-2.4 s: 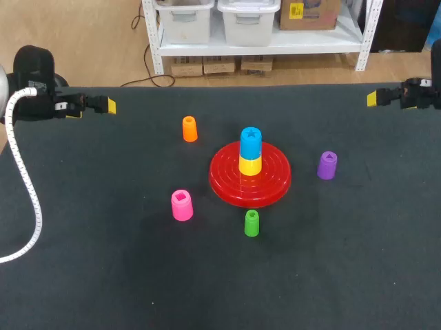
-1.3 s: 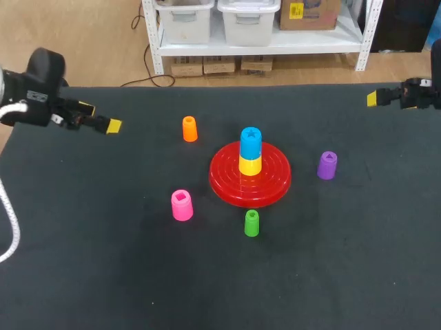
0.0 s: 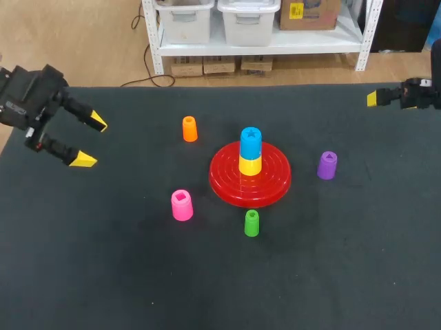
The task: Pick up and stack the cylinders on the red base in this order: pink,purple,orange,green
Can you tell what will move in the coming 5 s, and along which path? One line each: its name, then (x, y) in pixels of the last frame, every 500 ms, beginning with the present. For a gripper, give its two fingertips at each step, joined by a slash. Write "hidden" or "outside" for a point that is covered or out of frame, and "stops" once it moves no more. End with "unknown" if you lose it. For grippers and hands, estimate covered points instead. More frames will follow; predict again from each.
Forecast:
left gripper: (96, 162)/(106, 128) (88, 168)/(105, 132) (90, 163)/(99, 128) stops
right gripper: (367, 101)/(400, 105) (367, 101)/(400, 105) (367, 101)/(400, 105) (360, 103)/(392, 104) (325, 111)/(352, 103) (290, 119)/(313, 102) (248, 145)/(264, 107) (207, 173)/(213, 133) (193, 189)/(194, 152) (185, 199)/(185, 165) (184, 206)/(184, 174)

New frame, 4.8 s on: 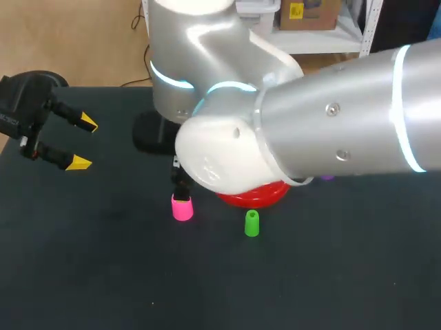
pink cylinder: (182, 206) (182, 206) (182, 206) (182, 206) (182, 204) (183, 200) (196, 164) (214, 120) (230, 120) (245, 120) (249, 122)
right gripper: (181, 202)/(181, 169) (185, 210)/(186, 178) (183, 215)/(184, 182) (181, 215)/(182, 185) (181, 212)/(182, 188) (182, 205)/(183, 192) (194, 169)/(197, 156) (212, 126)/(216, 112) (226, 125)/(233, 111) (240, 124)/(250, 110) (245, 126)/(255, 111)

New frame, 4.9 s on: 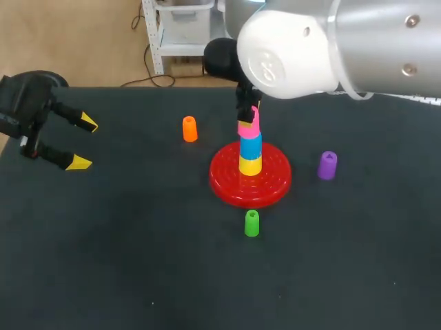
right gripper: (244, 126)/(254, 111) (247, 127)/(258, 111) (246, 130)/(257, 115) (245, 133)/(256, 114) (247, 135)/(265, 105) (289, 154)/(316, 119) (307, 166)/(332, 134) (321, 176)/(345, 147) (320, 178)/(342, 150) (319, 179)/(341, 151) (319, 179)/(339, 153)

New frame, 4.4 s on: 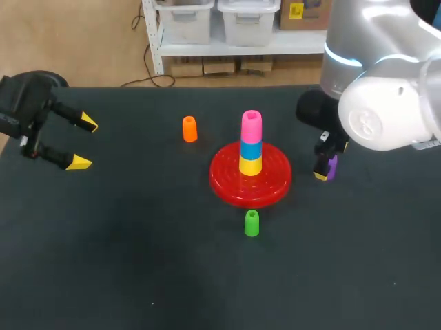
purple cylinder: (327, 166) (327, 166) (327, 166) (326, 164) (322, 155) (309, 126) (282, 104) (261, 100) (255, 101) (253, 102) (252, 103)
right gripper: (319, 179)/(341, 151) (319, 179)/(340, 152) (318, 178)/(338, 154) (320, 172)/(335, 154) (319, 160)/(331, 147) (304, 131)/(318, 117) (277, 110)/(291, 94) (258, 105)/(270, 89) (252, 106)/(263, 90) (250, 108)/(260, 92) (249, 108)/(259, 92)

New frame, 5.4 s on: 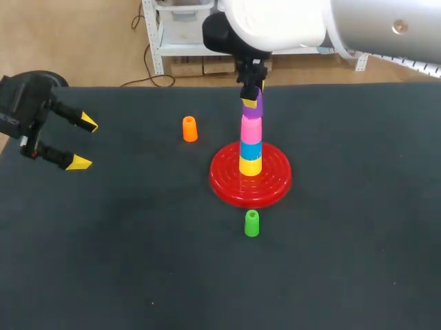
right gripper: (249, 107)/(260, 91) (249, 107)/(260, 91) (249, 107)/(259, 91) (247, 107)/(256, 91) (249, 111)/(258, 96) (249, 115)/(258, 98) (249, 117)/(261, 98) (228, 107)/(238, 79) (201, 113)/(206, 85) (189, 124)/(192, 96) (188, 131)/(190, 104)

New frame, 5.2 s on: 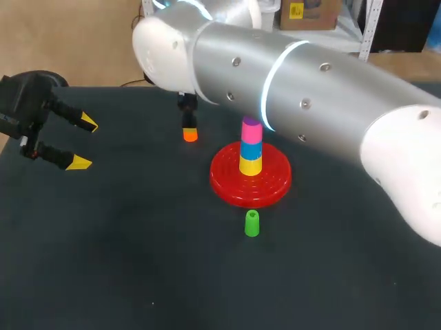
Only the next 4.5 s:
orange cylinder: (189, 129) (189, 129) (189, 129) (189, 129) (189, 129) (189, 129) (189, 129) (189, 129) (189, 129) (191, 117)
right gripper: (190, 132)/(191, 105) (189, 133)/(189, 108) (188, 135)/(189, 110) (189, 135)/(189, 111) (190, 136)/(190, 112) (191, 137)/(191, 114) (190, 136)/(189, 116) (190, 133)/(189, 121) (190, 131)/(189, 122) (191, 118)/(191, 109)

